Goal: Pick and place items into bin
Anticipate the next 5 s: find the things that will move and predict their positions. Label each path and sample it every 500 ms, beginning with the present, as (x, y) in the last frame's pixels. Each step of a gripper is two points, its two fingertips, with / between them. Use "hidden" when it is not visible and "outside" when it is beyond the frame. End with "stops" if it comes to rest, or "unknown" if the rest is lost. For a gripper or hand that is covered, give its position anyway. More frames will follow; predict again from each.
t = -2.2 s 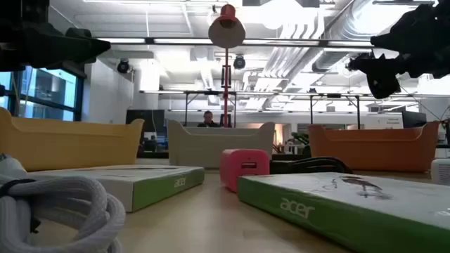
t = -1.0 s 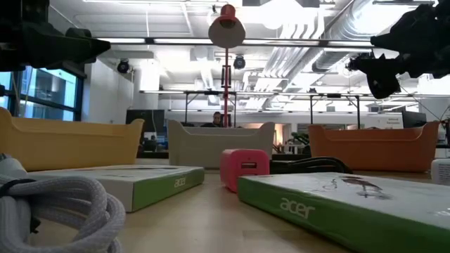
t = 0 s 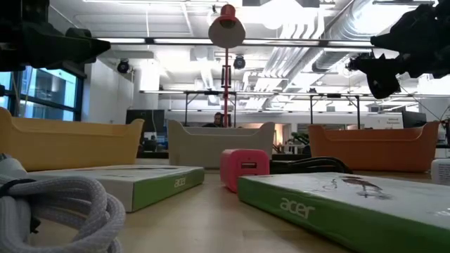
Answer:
robot's left gripper: (106, 38)/(87, 37) (106, 37)/(87, 37) (106, 38)/(87, 37) (112, 41)/(98, 41) (111, 40)/(98, 40) (111, 40)/(98, 40) (111, 40)/(98, 40) (114, 39)/(103, 35) (110, 8)/outside outside (117, 7)/outside
robot's right gripper: (369, 45)/(353, 64) (369, 45)/(353, 64) (361, 35)/(349, 56) (354, 28)/(346, 53) (353, 34)/(345, 58) (358, 11)/(348, 36) outside outside outside outside outside/(366, 13)

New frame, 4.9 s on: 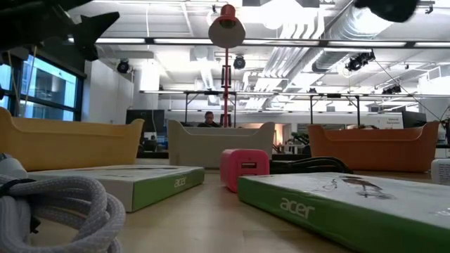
robot's left gripper: (117, 6)/outside outside (116, 26)/(99, 3) (120, 33)/(107, 14) (120, 38)/(107, 19) (121, 40)/(110, 21) (121, 44)/(111, 26) (121, 50)/(111, 33) stops
robot's right gripper: outside/(355, 6) (433, 19)/(426, 56) outside outside outside outside outside outside outside outside outside

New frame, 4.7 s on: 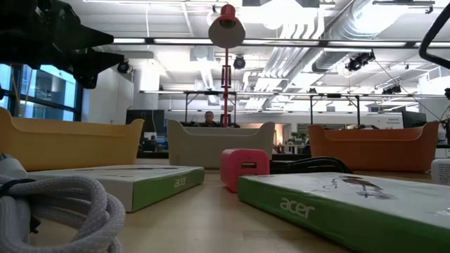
long bundled black cable: hidden hidden hidden (380, 92) (374, 94) (366, 100) (372, 116) (368, 128) hidden hidden hidden
robot's right gripper: outside outside (418, 92)/(418, 92) (386, 95)/(386, 95) (364, 100)/(365, 100) (362, 101)/(363, 101) (371, 122)/(371, 122) (371, 130)/(371, 129) (365, 125)/(367, 124) (325, 37)/(324, 44) (323, 41)/(321, 54)

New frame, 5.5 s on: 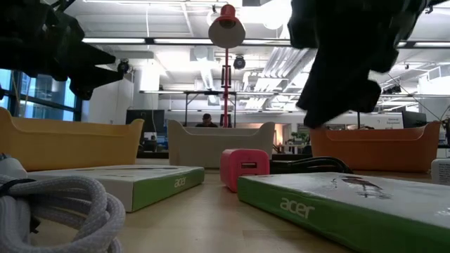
coiled black cable: (307, 167) (307, 167) (307, 167) (307, 167) (311, 143) (316, 113) (329, 86) (372, 75) (383, 101) (384, 125) hidden
robot's left gripper: (120, 69)/(113, 54) (119, 74)/(112, 60) (119, 77)/(112, 63) (119, 77)/(112, 63) (119, 77)/(112, 63) (119, 77)/(112, 63) (120, 77)/(114, 63) (120, 77)/(114, 63) (120, 79)/(116, 63) (120, 80)/(118, 64) (121, 80)/(119, 65)
robot's right gripper: (301, 111)/(305, 127) (297, 153)/(302, 159) (285, 171)/(290, 174) (288, 181)/(292, 182) (294, 183)/(296, 183) (304, 154)/(305, 154) (328, 85)/(328, 86) (379, 79)/(380, 79) (384, 112)/(386, 111) (374, 128)/(375, 127) (367, 128)/(370, 126)

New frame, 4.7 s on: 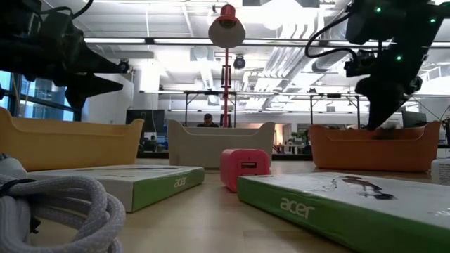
robot's left gripper: (121, 80)/(119, 65) (120, 78)/(116, 62) (111, 24)/outside outside (34, 23)/outside outside outside outside outside outside outside
robot's right gripper: (372, 129)/(374, 127) (355, 120)/(359, 117) (332, 73)/(335, 76) (328, 43)/(328, 51) (328, 26)/(328, 36) (330, 22)/(330, 32) (330, 23)/(330, 32) (331, 24)/(331, 34) (331, 25)/(331, 34) stops

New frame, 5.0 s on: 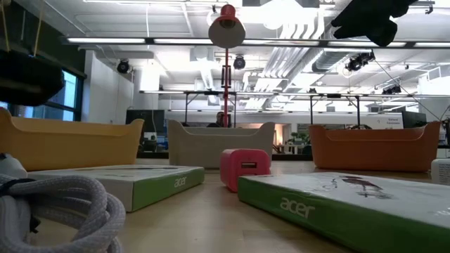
bundled white cable: hidden (41, 52) (94, 55) (106, 78) (117, 67) (190, 67) (271, 68) (306, 87) (330, 110) (337, 138) (335, 168)
robot's left gripper: outside outside (78, 57)/(74, 55) (99, 79)/(97, 78) (95, 64)/(94, 64) (185, 62)/(185, 62) (253, 77)/(253, 76) (305, 89)/(306, 89) (309, 111)/(309, 110) (310, 112)/(312, 110) (305, 91)/(300, 80)
robot's right gripper: (332, 28)/(332, 36) (334, 30)/(334, 39) (334, 31)/(334, 40) (335, 31)/(335, 40) (335, 33)/(336, 42) (342, 30)/(341, 40) (354, 25)/(352, 37) (368, 22)/(365, 34) (372, 25)/(370, 37) (376, 24)/(373, 37) (389, 44)/(384, 57)

